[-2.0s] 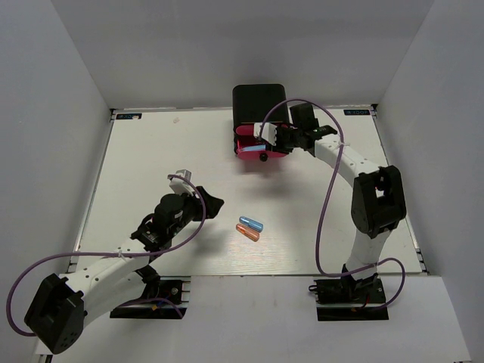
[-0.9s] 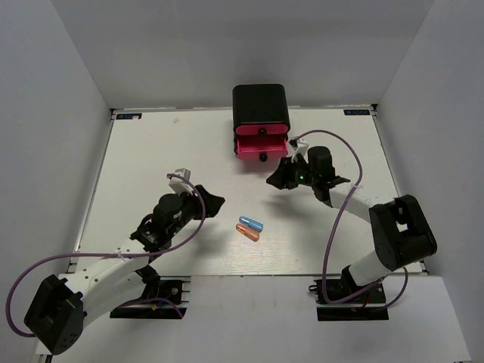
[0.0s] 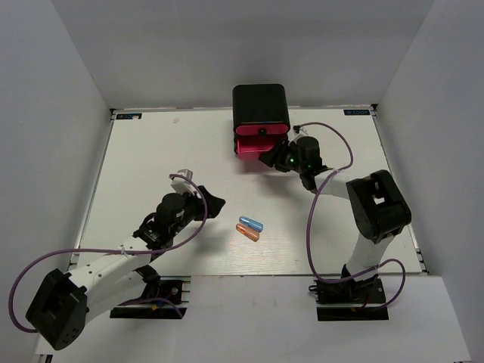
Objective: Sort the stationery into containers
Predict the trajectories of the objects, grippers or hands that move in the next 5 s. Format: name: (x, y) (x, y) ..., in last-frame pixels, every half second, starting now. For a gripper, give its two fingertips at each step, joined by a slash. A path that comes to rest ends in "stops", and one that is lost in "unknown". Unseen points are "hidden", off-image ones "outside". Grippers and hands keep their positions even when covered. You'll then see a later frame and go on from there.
robot's left gripper: (211, 201)/(224, 200) (212, 201)/(224, 200) (212, 201)/(224, 201) (212, 202)/(224, 201) (212, 202)/(225, 201) (212, 202)/(225, 201) (212, 202)/(225, 200) (222, 199)/(230, 197) (254, 175)/(260, 171) (254, 171)/(260, 164) (255, 163)/(259, 155)
robot's right gripper: (260, 157)/(267, 160) (260, 154)/(265, 156) (259, 146)/(264, 148) (258, 142)/(263, 144) (259, 148)/(267, 150) (264, 158)/(269, 159) (261, 158)/(267, 161) (264, 166)/(269, 169) (287, 167)/(287, 167) (298, 168)/(298, 168) (299, 169)/(299, 169)

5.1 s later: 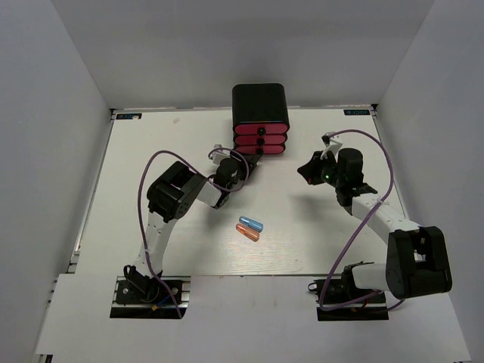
blue translucent tube: (251, 224) (251, 224) (251, 224) (251, 224) (251, 224) (251, 224) (251, 224) (248, 223) (250, 204) (256, 154) hidden
robot's left gripper: (255, 163)/(259, 155) (255, 156)/(260, 148) (258, 157)/(260, 153) (257, 169)/(262, 160) (248, 188)/(255, 178) (222, 194)/(226, 192) (187, 218)/(201, 211) (182, 226)/(196, 214) (195, 216)/(214, 212) (208, 211)/(226, 209) (212, 210)/(229, 209)
robot's right gripper: (299, 169)/(299, 169) (299, 172)/(299, 172) (298, 172)/(298, 172) (289, 181)/(298, 176) (283, 196)/(284, 192) (262, 227)/(260, 218) (253, 226)/(253, 217) (252, 228)/(252, 220) (250, 216)/(251, 210) (261, 158)/(263, 152) (264, 156)/(265, 147)

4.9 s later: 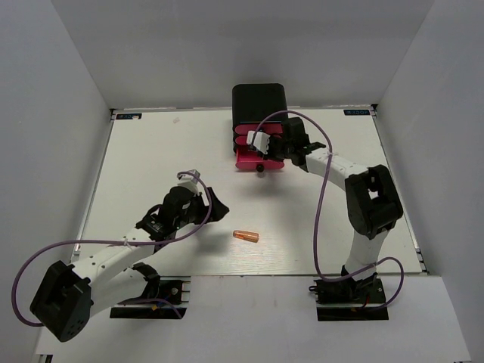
orange translucent tube: (246, 236) (246, 236) (246, 236) hidden (243, 236) (245, 229) (262, 182) hidden hidden hidden hidden
robot's left gripper: (211, 210)/(228, 209) (223, 207)/(239, 213) (249, 219)/(252, 224) (248, 233)/(252, 245) (250, 228)/(254, 238) (253, 224)/(256, 230) (268, 167)/(273, 172) (270, 151)/(273, 157) (271, 149)/(273, 155) (267, 147)/(269, 153) (265, 144)/(268, 153)
robot's right gripper: (264, 153)/(265, 147) (266, 157)/(267, 150) (278, 164)/(278, 164) (285, 171)/(286, 170) (290, 176)/(290, 174) (292, 176)/(294, 172) (295, 178)/(297, 174) stops

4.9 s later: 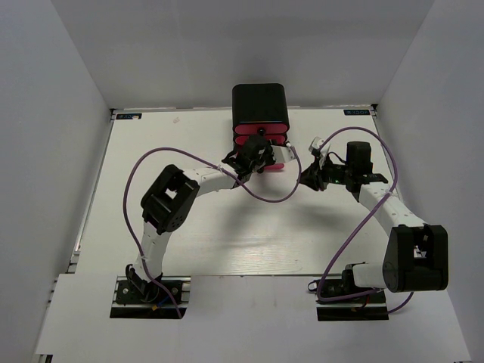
robot's left gripper: (265, 145)/(268, 152) (265, 142)/(269, 154) (240, 150)/(241, 150) (207, 203)/(217, 203) stops
robot's right gripper: (297, 180)/(299, 175) (296, 182)/(298, 177) (287, 193)/(288, 190) (272, 188)/(273, 187) (253, 174)/(262, 175) (252, 170)/(260, 172) (256, 169)/(264, 172) (256, 162)/(262, 164) (256, 156)/(262, 158) (265, 168)/(266, 168) (279, 164)/(279, 164)

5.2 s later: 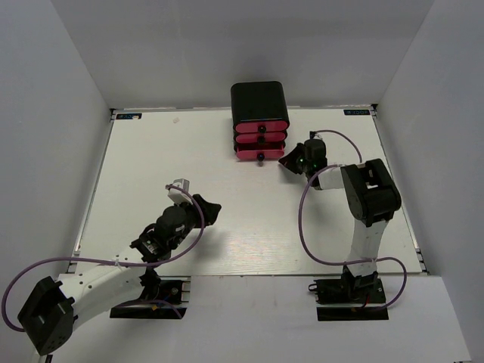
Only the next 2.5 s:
robot's left gripper: (210, 205)/(219, 205) (210, 208)/(220, 207) (211, 209)/(221, 208) (212, 209)/(221, 208) (216, 206)/(218, 206) (212, 192)/(233, 193)
robot's right gripper: (280, 161)/(280, 161) (278, 155)/(278, 155) (273, 149)/(280, 155) (272, 149)/(278, 154) (277, 172)/(283, 173) (287, 161)/(306, 155)

